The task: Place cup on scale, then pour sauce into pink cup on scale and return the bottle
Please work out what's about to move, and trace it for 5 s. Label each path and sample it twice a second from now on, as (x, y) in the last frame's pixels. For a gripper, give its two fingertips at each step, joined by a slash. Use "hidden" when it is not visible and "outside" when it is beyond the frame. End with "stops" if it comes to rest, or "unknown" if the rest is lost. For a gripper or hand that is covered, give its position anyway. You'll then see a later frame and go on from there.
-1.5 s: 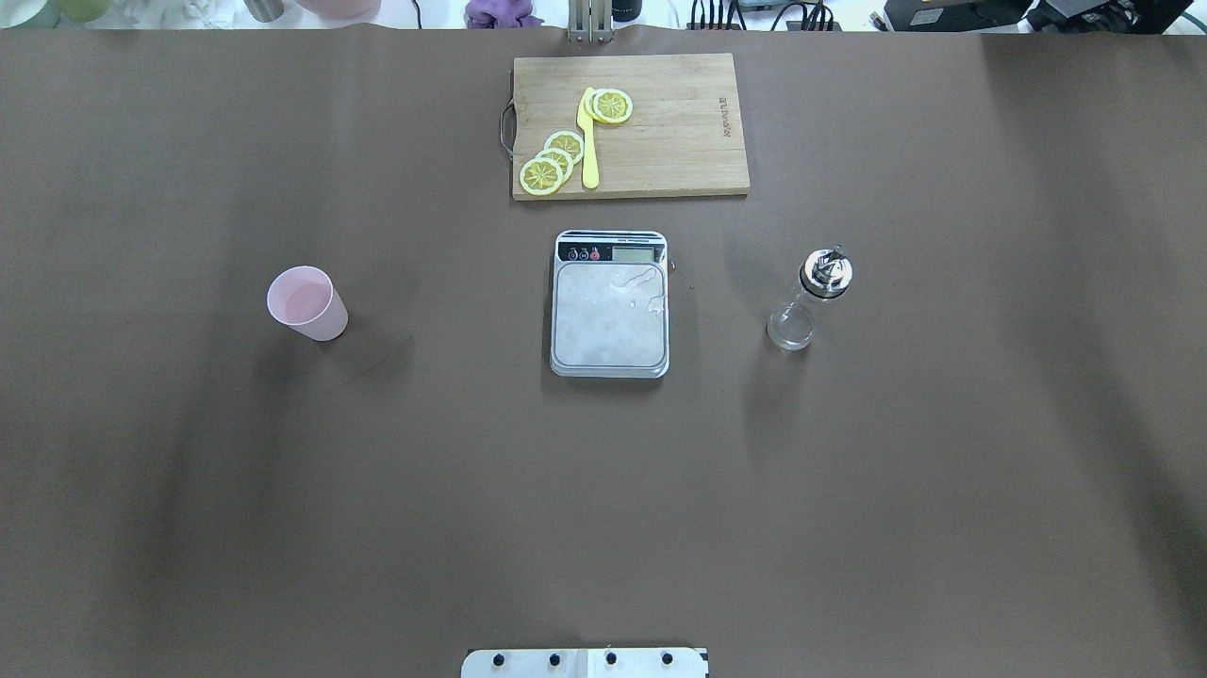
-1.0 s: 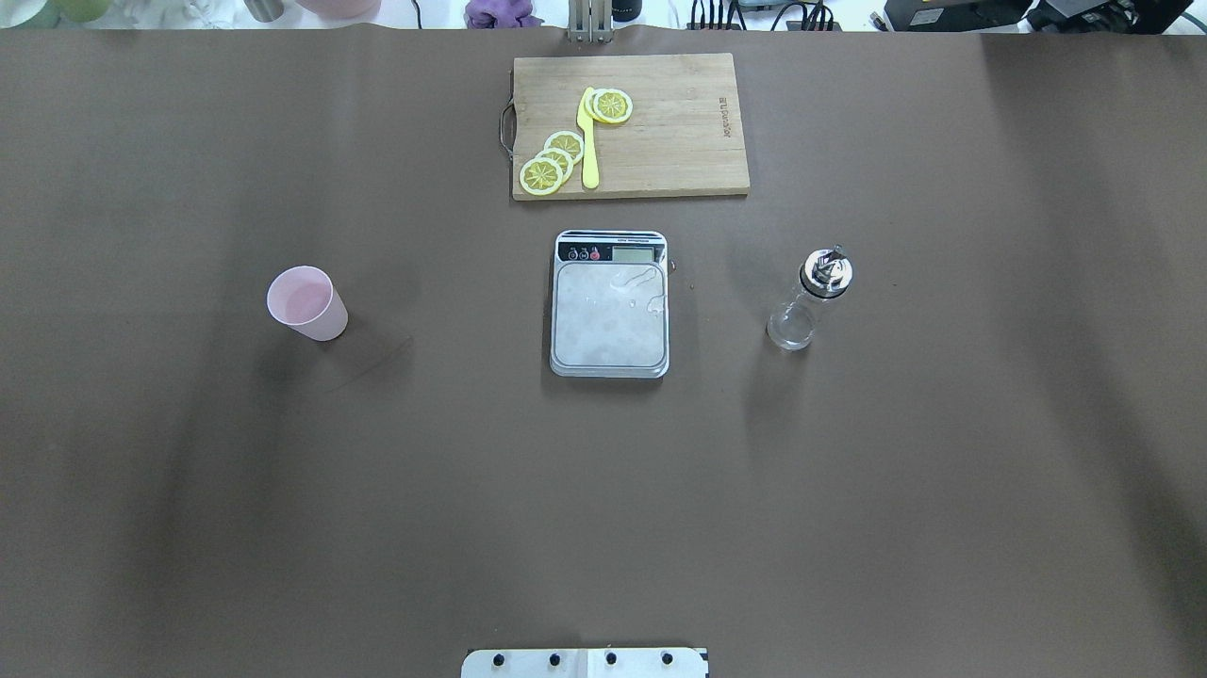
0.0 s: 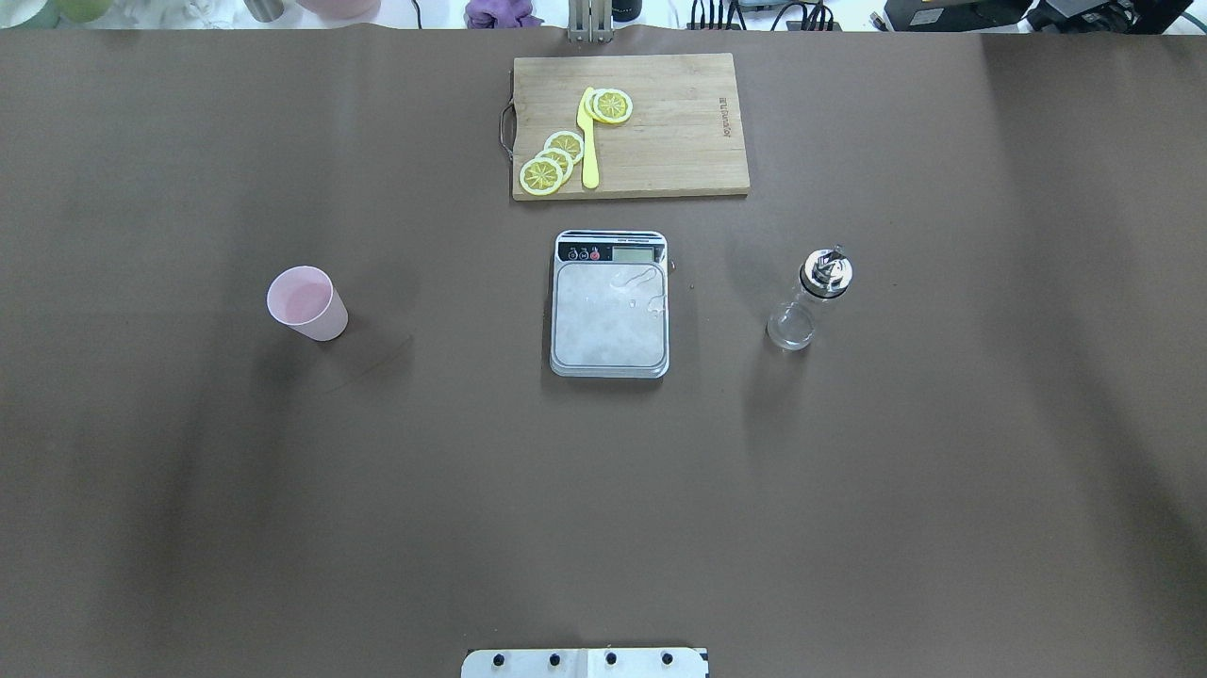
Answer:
pink plastic cup: (307, 303) (307, 303) (307, 303) (307, 303) (307, 303) (307, 303) (307, 303) (307, 303) (312, 301) (319, 296) (360, 272)
left gripper: outside outside outside outside outside (119, 197)/(120, 183) (227, 248)/(226, 233) (290, 286)/(282, 272) (281, 293)/(276, 282) (288, 286)/(281, 277) (331, 262)/(325, 251)
right gripper: outside outside outside outside outside (1184, 241)/(1204, 216) (1166, 244)/(1202, 213) (1156, 247)/(1201, 211) stops

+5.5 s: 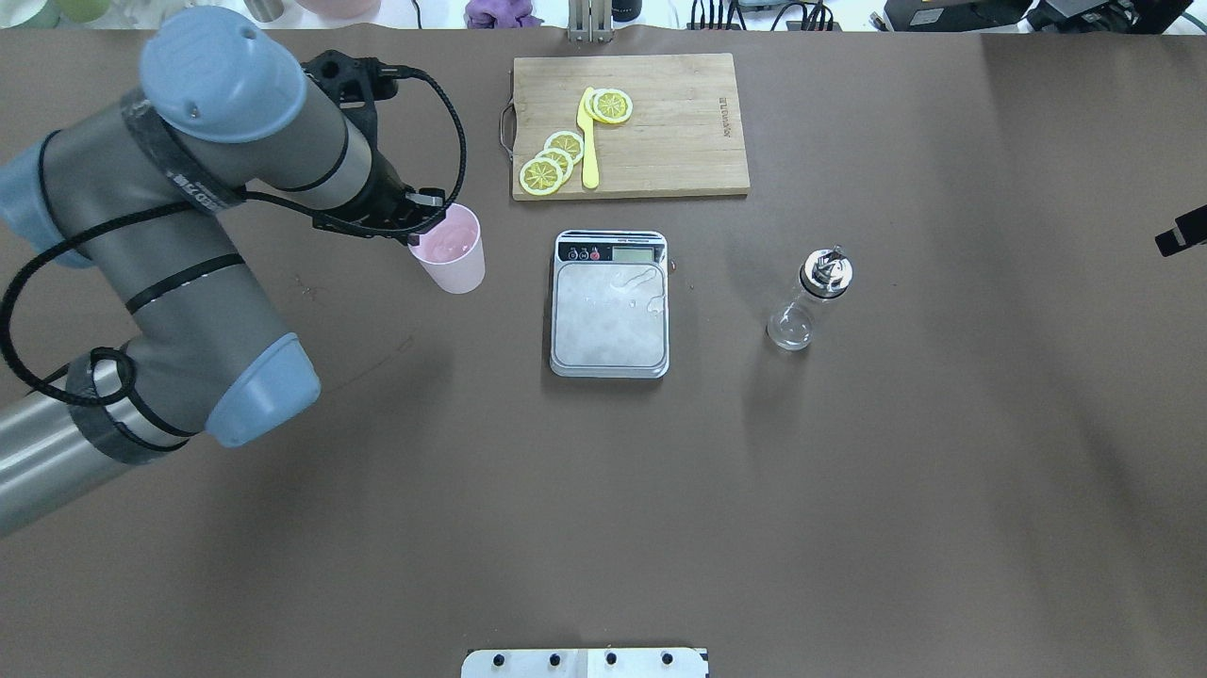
pink plastic cup: (449, 249) (545, 262) (604, 274) (610, 288) stops
left gripper: (422, 235)/(415, 228) (525, 249)/(515, 243) (587, 259)/(576, 254) (593, 273)/(582, 267) (597, 277)/(584, 271) (603, 276)/(580, 268) (604, 265)/(570, 255) (473, 209)/(457, 192) (235, 160)/(244, 139) outside outside
right gripper: (1156, 243)/(1201, 209) (1156, 243)/(1201, 209) (1154, 243)/(1201, 209) (1154, 243)/(1201, 209) (1154, 243)/(1201, 209) (1153, 242)/(1200, 208) (1151, 241)/(1200, 205) (1129, 231)/(1184, 193) (1096, 228)/(1155, 184) (1083, 244)/(1130, 191) (1042, 271)/(1077, 210)

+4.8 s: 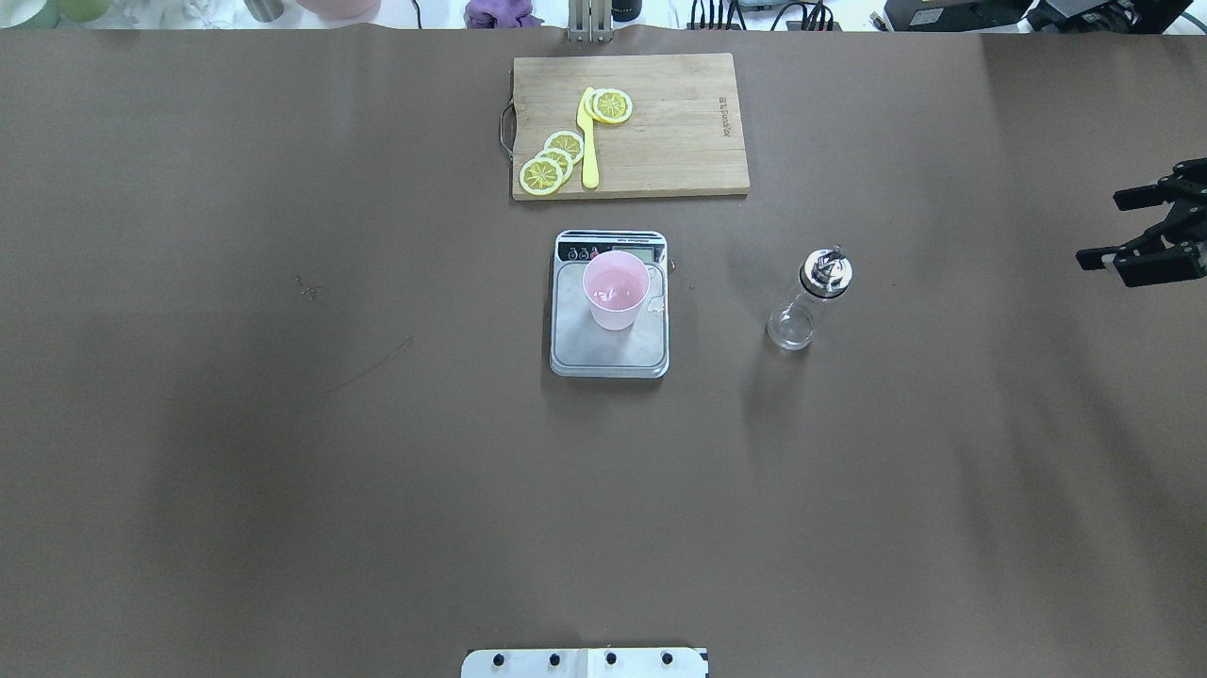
right gripper: (1077, 256)/(1115, 196) (994, 291)/(1025, 229) (912, 326)/(935, 262) (842, 345)/(866, 282) (820, 342)/(847, 279) (814, 345)/(842, 284) (802, 349)/(830, 288) (794, 350)/(823, 288) (789, 349)/(819, 288) (783, 347)/(809, 294) (786, 333)/(810, 290)

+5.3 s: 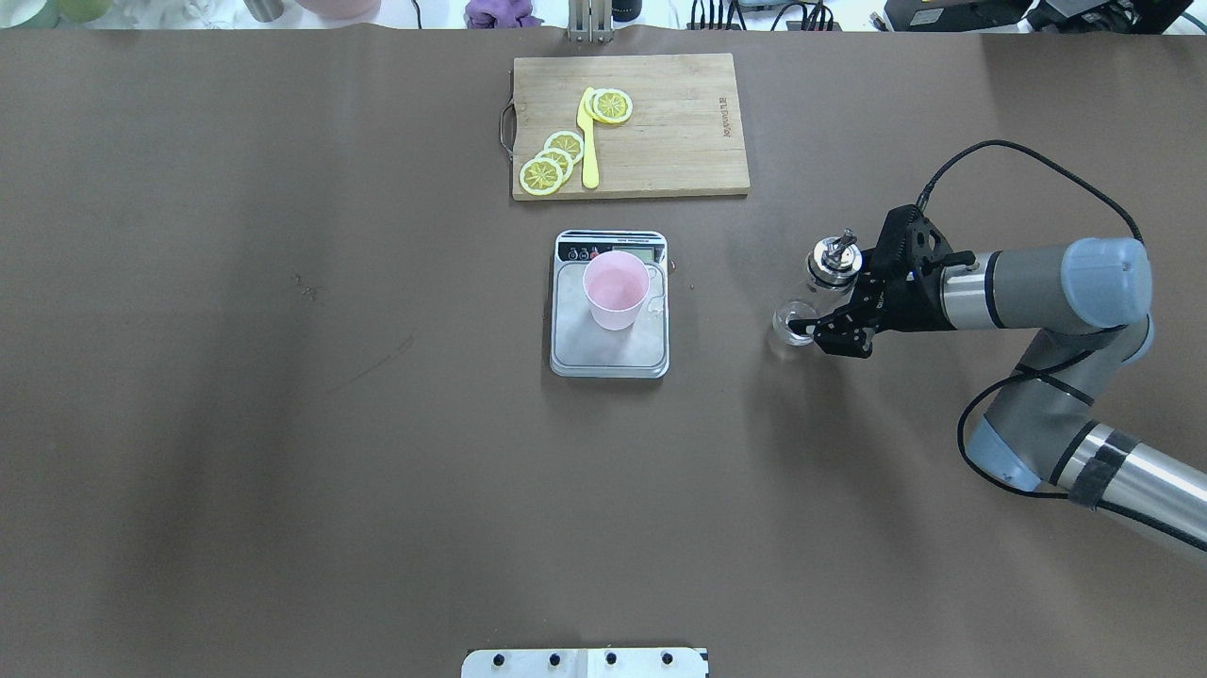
clear glass bottle with metal spout: (817, 290) (844, 256) (859, 213) (847, 194) (843, 202) (832, 207) (813, 226) hidden hidden (792, 234) (783, 236)
right gripper: (788, 324)/(811, 288) (814, 292)/(836, 256) (829, 255)/(850, 216) (821, 239)/(845, 204) (825, 245)/(849, 204) (829, 246)/(852, 198) (811, 266)/(836, 208) (797, 277)/(819, 212) (798, 272)/(814, 204) (810, 264)/(817, 198) (814, 265)/(817, 198)

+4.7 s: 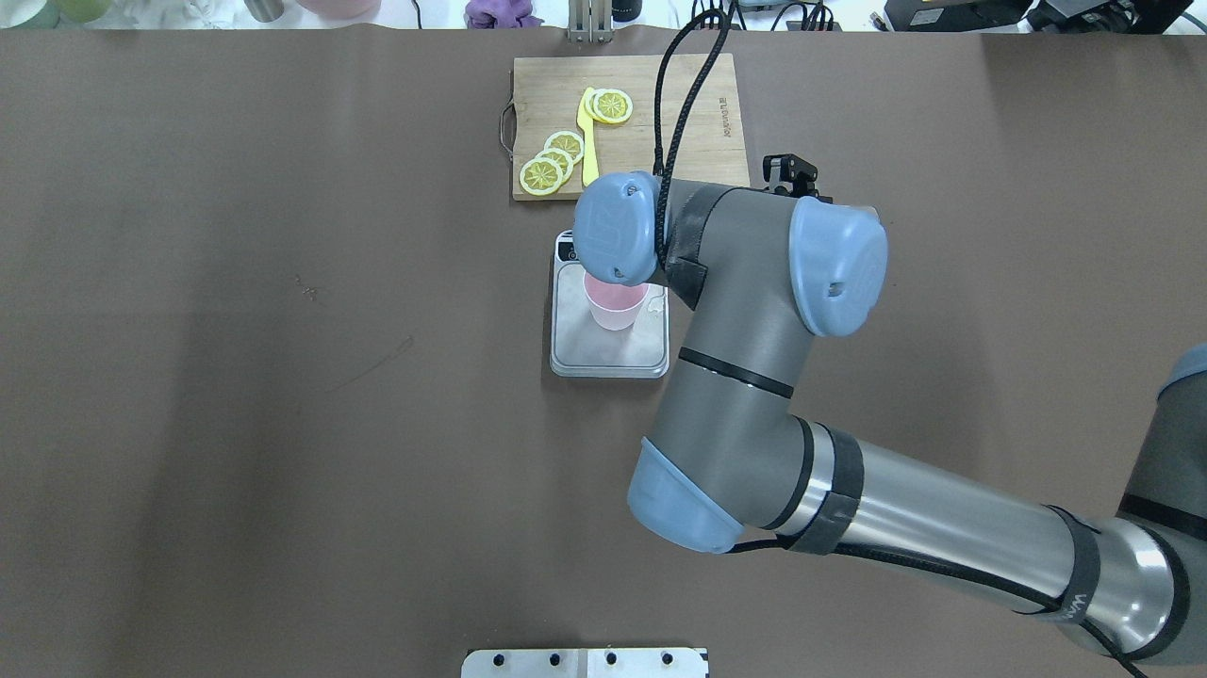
clear glass bottle with metal spout: (792, 234) (778, 237) (765, 246) (753, 256) (759, 254) (769, 252) (769, 252) (767, 251) stops
right gripper: (815, 264)/(818, 198) (813, 265)/(817, 198) (804, 275)/(807, 208) (794, 286)/(796, 220) (802, 286)/(803, 219) (813, 284)/(811, 216) (815, 283)/(813, 215) (812, 282)/(811, 214) (809, 281)/(809, 213) (805, 281)/(805, 214) (799, 283)/(801, 217)

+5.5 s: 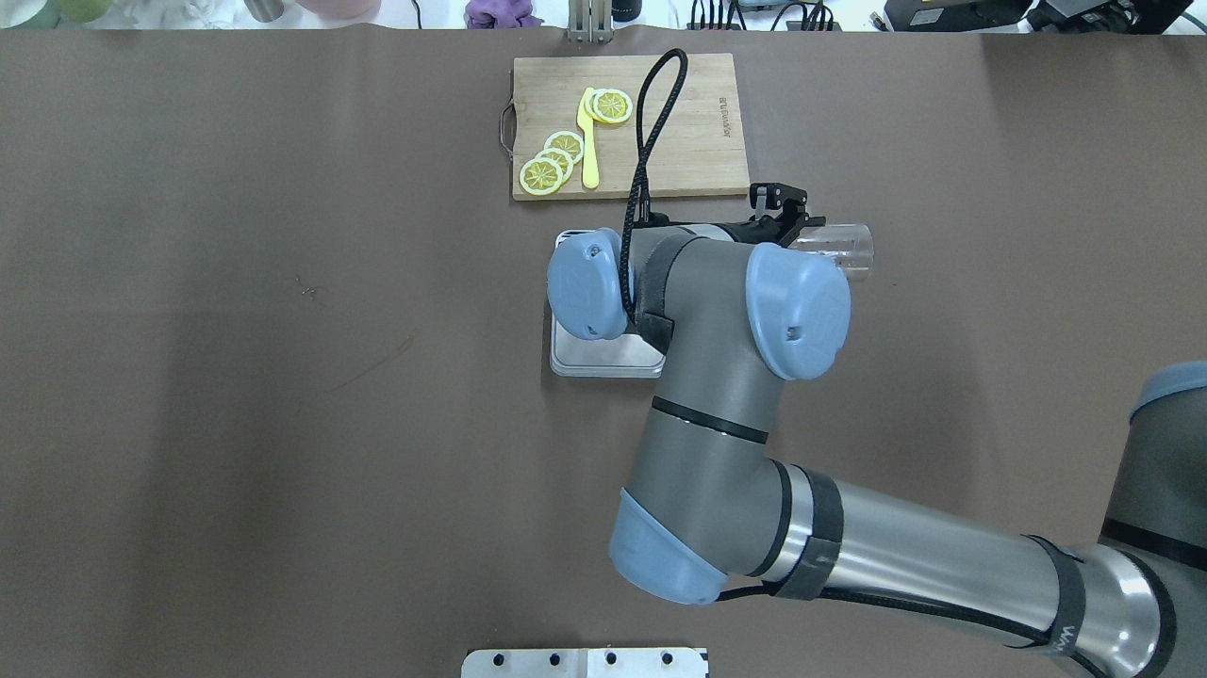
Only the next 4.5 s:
clear glass bottle with metal spout: (781, 252) hidden (827, 227) (842, 221) (859, 217) (897, 217) (941, 219) (983, 224) (1011, 233) (1026, 243)
right gripper: (818, 286)/(824, 220) (824, 270)/(838, 203) (825, 271)/(850, 209) (837, 268)/(864, 212) (851, 266)/(880, 215) (883, 263)/(910, 217) (920, 261)/(946, 218) (958, 264)/(983, 221) (983, 272)/(1009, 229) (996, 281)/(1022, 237)

